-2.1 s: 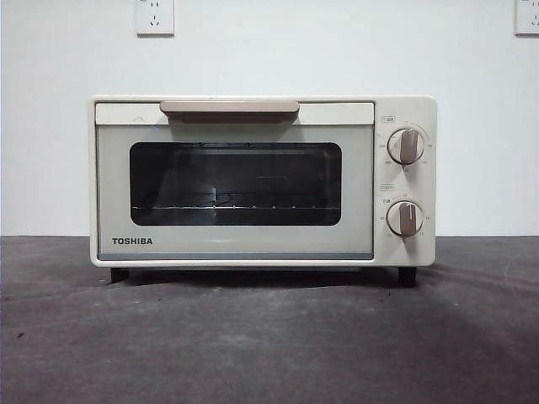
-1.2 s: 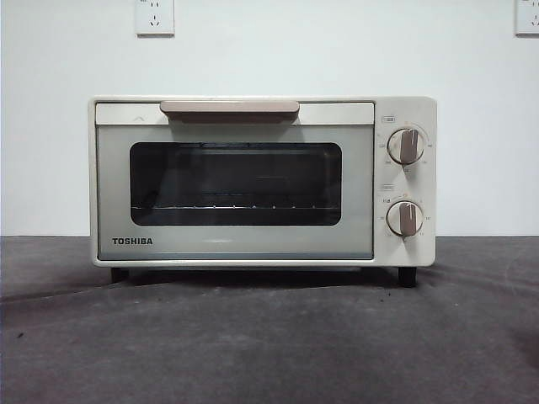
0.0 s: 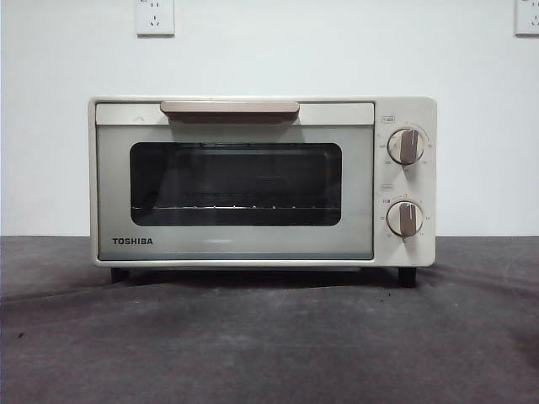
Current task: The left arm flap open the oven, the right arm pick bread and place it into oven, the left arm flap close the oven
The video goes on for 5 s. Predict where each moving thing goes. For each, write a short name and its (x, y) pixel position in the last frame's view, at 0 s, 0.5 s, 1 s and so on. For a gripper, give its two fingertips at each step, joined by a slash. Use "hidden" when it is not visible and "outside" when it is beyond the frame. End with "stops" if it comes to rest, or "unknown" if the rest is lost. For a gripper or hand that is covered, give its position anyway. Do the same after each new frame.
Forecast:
golden bread roll: hidden hidden hidden hidden (537, 293) (536, 171) hidden hidden hidden hidden hidden
left gripper: outside outside outside outside outside outside outside (211, 80)/(217, 74) (216, 102)/(222, 96) (218, 109)/(225, 104) (217, 138)/(223, 131)

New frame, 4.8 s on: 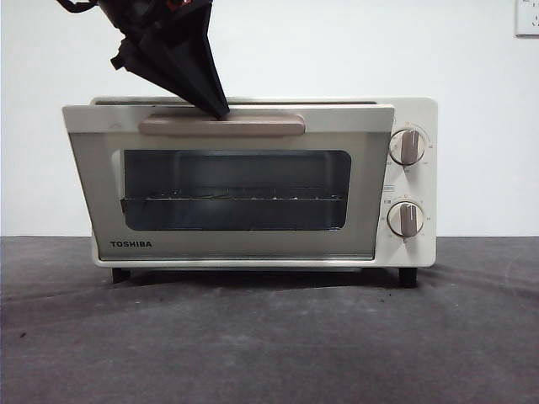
toaster oven door: (232, 182) (229, 203) (228, 256) (228, 275) stops
golden bread roll: hidden hidden hidden hidden (409, 40) (310, 118) (282, 170) (287, 181) (280, 191) (276, 195) (276, 195)
left gripper: (221, 118)/(227, 111) (210, 172)/(217, 166) (196, 225)/(204, 218) (149, 74)/(160, 64) outside outside outside outside outside (30, 51)/(41, 43) (8, 196)/(12, 188)
right gripper: outside outside outside outside (431, 1)/(451, 19) (318, 84)/(339, 100) (287, 145)/(306, 157) (290, 157)/(312, 169) (276, 124)/(322, 148) outside outside

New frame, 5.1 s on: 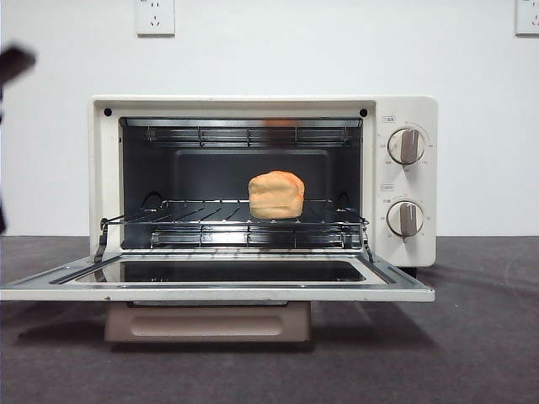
toaster oven door: (228, 275) (228, 275) (228, 272) (227, 228) (235, 181) stops
golden bread roll: (276, 195) (276, 195) (276, 194) (277, 184) stops
left gripper: (2, 234)/(4, 226) outside (6, 327)/(13, 320) (45, 270)/(50, 262) (109, 134)/(111, 130) (102, 48)/(104, 44) outside outside outside outside outside

